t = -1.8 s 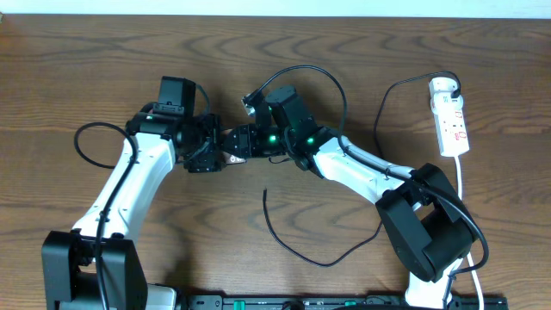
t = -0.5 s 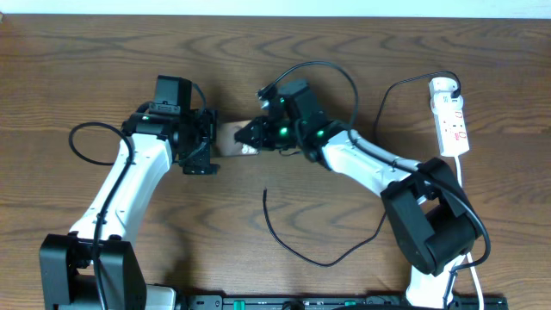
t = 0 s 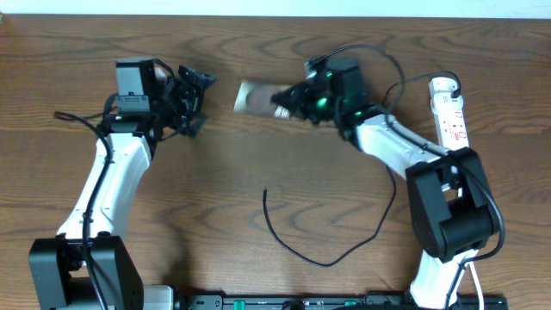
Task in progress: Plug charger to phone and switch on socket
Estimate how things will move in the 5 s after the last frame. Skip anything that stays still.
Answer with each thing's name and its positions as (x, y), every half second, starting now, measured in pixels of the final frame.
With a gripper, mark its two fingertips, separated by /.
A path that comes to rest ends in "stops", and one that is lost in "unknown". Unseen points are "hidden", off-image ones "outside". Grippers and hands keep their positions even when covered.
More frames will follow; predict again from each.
Galaxy smartphone: (264, 100) (269, 53) (236, 71) (222, 82) (220, 89) (221, 88) (221, 87) (221, 86) (219, 84) (223, 87) (194, 84)
robot's left gripper: (205, 109)/(215, 75) (209, 76)/(212, 52) (205, 82)/(204, 58) (188, 78)/(183, 53) (187, 78)/(182, 54) (194, 77)/(190, 59) (194, 76)/(191, 60) (193, 74)/(192, 65) (191, 71)/(191, 70) (196, 71)/(196, 70) (165, 71)/(165, 70)
robot's right gripper: (276, 93)/(276, 94) (283, 53)/(283, 53) (244, 72)/(244, 72) (235, 82)/(235, 82) (233, 88)/(233, 89) (233, 88)/(233, 88) (233, 87)/(233, 87) (233, 86)/(233, 86) (231, 84)/(231, 85) (225, 73)/(232, 98) (231, 68)/(240, 92)

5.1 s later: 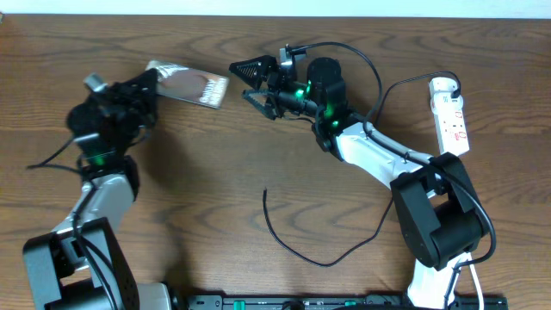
Galaxy smartphone: (187, 84) (179, 97) (171, 111) (158, 120) (140, 126) (120, 132) stops
robot's left gripper: (151, 72)/(150, 71) (123, 87)/(122, 86) (137, 93)/(136, 92) (145, 99)/(145, 98) (127, 103)/(127, 103) (81, 115)/(81, 114) stops
robot's right gripper: (234, 68)/(244, 91) (253, 81)/(275, 100) (287, 93)/(326, 100) (295, 116)/(336, 115) (282, 182)/(321, 173) (249, 201)/(283, 195) (257, 201)/(281, 201) (259, 201)/(276, 201) (262, 197)/(270, 197) (267, 198)/(267, 198) (248, 188)/(248, 188)

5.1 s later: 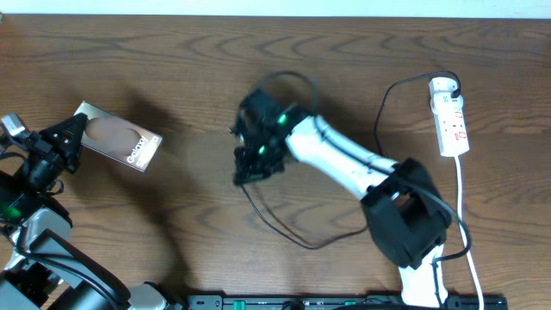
Galaxy smartphone: (117, 135) (145, 137) (165, 136) (169, 133) (178, 132) (184, 130) (184, 130) (184, 130) (185, 128) stops
black charger cable: (388, 198) (381, 191) (376, 186) stops
robot's left gripper: (84, 117)/(84, 116) (111, 114)/(111, 114) (146, 105)/(146, 105) (145, 102)/(145, 102) (161, 100)/(160, 99) (161, 98)/(161, 98) (161, 98)/(160, 97) (161, 98)/(160, 97) (160, 96)/(160, 95) (164, 94)/(164, 94) (164, 94)/(164, 94)
robot's right gripper: (234, 182)/(234, 182) (230, 186)/(230, 186) (225, 191)/(225, 191) (220, 182)/(220, 182) (218, 179)/(218, 179) (218, 179)/(218, 179) (218, 179)/(218, 179) (220, 174)/(220, 174) stops

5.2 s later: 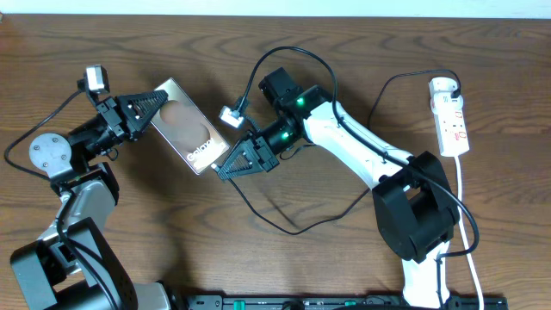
Galaxy smartphone: (188, 127) (188, 126) (187, 125) (186, 122) (184, 119) (185, 119) (186, 117) (187, 116) (177, 121) (167, 126) (165, 147)
robot's left gripper: (164, 94)/(164, 94) (164, 94)/(164, 93) (163, 93)/(163, 93) (162, 91)/(162, 91) (158, 89)/(158, 88) (159, 89)/(159, 89) (162, 86)/(162, 86) (162, 85)/(162, 84) (168, 88)/(167, 88) (136, 95)/(136, 95) (145, 129)/(145, 129)
robot's right gripper: (220, 174)/(220, 174) (223, 171)/(223, 171) (222, 170)/(222, 170) (221, 167)/(221, 167) (220, 162)/(220, 162) (222, 159)/(222, 159) (221, 157)/(221, 157) (222, 155)/(222, 155) (223, 157)/(221, 151) (224, 150)/(231, 140) (266, 118)/(296, 117)

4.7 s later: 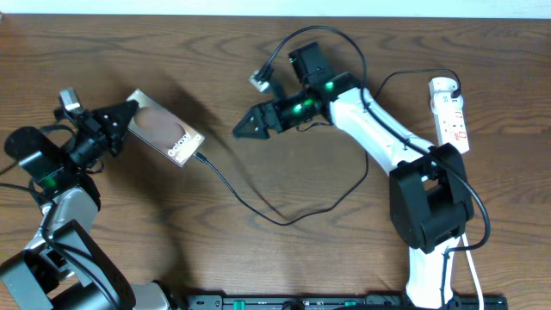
Galaxy smartphone: (163, 128) (167, 159) (170, 181) (172, 190) (174, 192) (177, 191) (182, 187) stops
black charger cable: (366, 173) (370, 178) (372, 183) (374, 185) stops
robot's left gripper: (135, 104)/(135, 103) (145, 145)/(145, 144) (146, 171)/(146, 170) (147, 181)/(148, 180) (147, 184)/(148, 181) (147, 189)/(149, 180) (146, 193)/(150, 175) (153, 138)/(161, 119) (198, 128)/(222, 114) (169, 78)/(206, 66) (166, 79)/(204, 67)
robot's right gripper: (235, 132)/(254, 125) (280, 107)/(315, 105) (286, 95)/(323, 92) (286, 95)/(323, 92) (286, 96)/(323, 92) (286, 96)/(323, 92) (286, 96)/(323, 93) (291, 94)/(330, 90) (409, 34)/(459, 43) (491, 71)/(532, 88) (457, 96)/(490, 107)

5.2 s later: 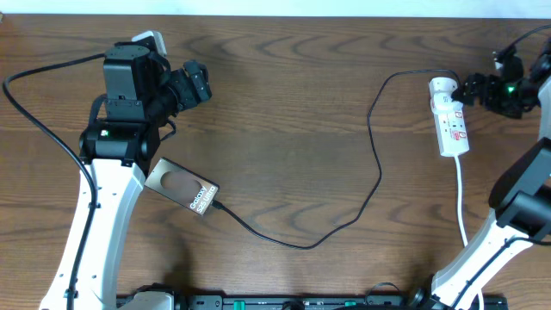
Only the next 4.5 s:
robot's left gripper: (167, 82)/(204, 70) (167, 83)/(205, 71) (167, 85)/(205, 73) (167, 85)/(205, 73) (167, 86)/(205, 73) (167, 86)/(205, 74) (167, 87)/(205, 75) (167, 88)/(205, 75) (167, 88)/(205, 75) (156, 113)/(197, 102)
robot's right gripper: (454, 95)/(486, 105) (427, 100)/(459, 108) (427, 100)/(458, 109) (426, 100)/(458, 110) (424, 102)/(456, 112) (424, 102)/(456, 113) (456, 82)/(490, 99) (521, 42)/outside stops

